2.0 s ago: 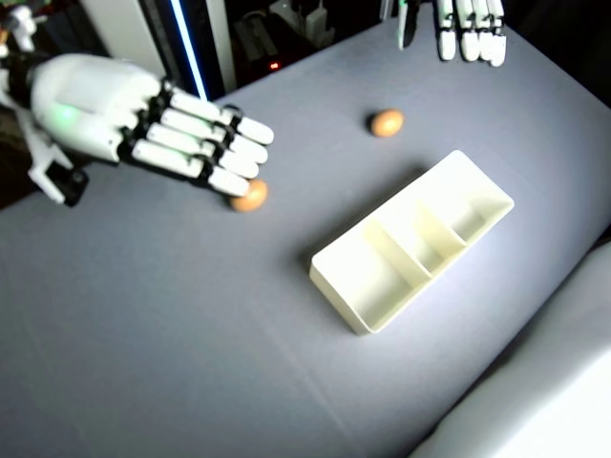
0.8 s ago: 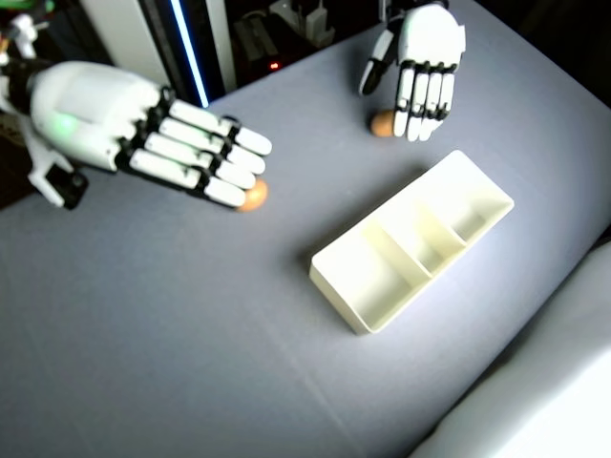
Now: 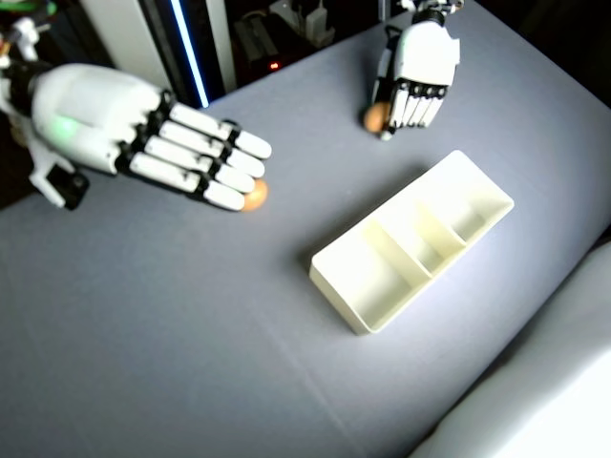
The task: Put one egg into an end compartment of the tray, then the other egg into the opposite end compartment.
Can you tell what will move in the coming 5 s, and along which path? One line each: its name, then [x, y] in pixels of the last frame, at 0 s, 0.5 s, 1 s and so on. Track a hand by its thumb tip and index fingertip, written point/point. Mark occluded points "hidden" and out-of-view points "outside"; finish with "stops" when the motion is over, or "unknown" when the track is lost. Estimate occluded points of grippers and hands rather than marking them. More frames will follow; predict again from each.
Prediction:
brown egg: [379, 117] [389, 107] [421, 125] [359, 139] [271, 150] [321, 130] [321, 148] [319, 148] [323, 146] [318, 148] [316, 147]
left robot hand: [193, 134]/[269, 153] [193, 135]/[268, 155] [192, 137]/[268, 158] [192, 139]/[266, 160] [192, 140]/[265, 162] [192, 141]/[264, 164] [191, 142]/[263, 166] stops
right robot hand: [376, 107]/[386, 137] [394, 95]/[399, 127] [442, 110]/[446, 127] [460, 124]/[468, 146] [468, 136]/[481, 171] [450, 116]/[477, 145] [428, 98]/[469, 119] [401, 85]/[447, 100] [373, 80]/[408, 102] [341, 82]/[360, 117] [314, 100]/[305, 135]

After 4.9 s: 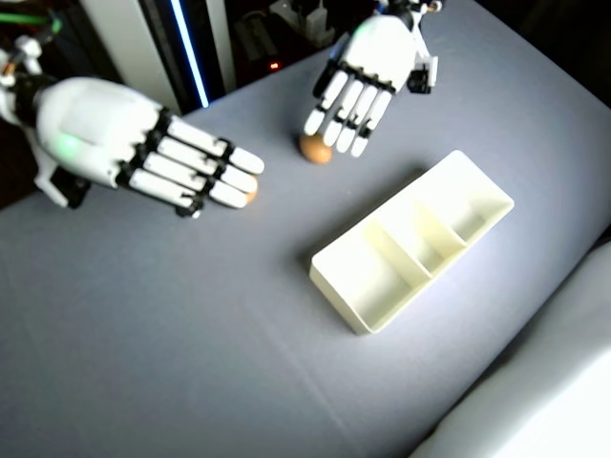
brown egg: [316, 147] [316, 147] hidden hidden hidden hidden hidden hidden [414, 111] [448, 114] [462, 172]
left robot hand: [193, 144]/[263, 169] [193, 144]/[262, 171] [194, 143]/[262, 171] [194, 143]/[262, 171] [195, 142]/[262, 172] [195, 142]/[262, 173] [201, 140]/[260, 176] [206, 139]/[259, 176] stops
right robot hand: [317, 95]/[309, 133] [302, 116]/[287, 145] [304, 124]/[290, 148] [306, 131]/[294, 150] [310, 134]/[298, 150] [321, 122]/[307, 139] [348, 117]/[335, 140] [375, 113]/[368, 140] [405, 109]/[403, 138] [438, 119]/[444, 147] [441, 146]/[459, 183]

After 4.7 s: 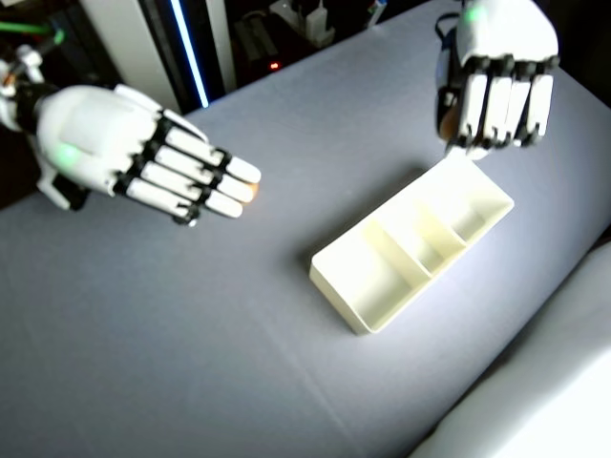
brown egg: [457, 124] [465, 203] [463, 224] [463, 215] [462, 206] stops
left robot hand: [206, 141]/[259, 178] [207, 141]/[261, 177] [201, 135]/[264, 168] [216, 150]/[271, 175] [230, 165]/[277, 182] [241, 174]/[278, 185] [247, 173]/[272, 181] [265, 161]/[284, 169] [333, 173]/[352, 182] [379, 229]/[397, 236] [354, 190]/[396, 193]
right robot hand: [446, 131]/[453, 156] [437, 156]/[463, 200] [420, 123]/[463, 160] [438, 104]/[481, 127] [455, 85]/[499, 94] [467, 72]/[511, 73] [469, 68]/[514, 68] [470, 66]/[516, 67] [473, 70]/[521, 73] [470, 73]/[518, 79] [461, 66]/[519, 62]

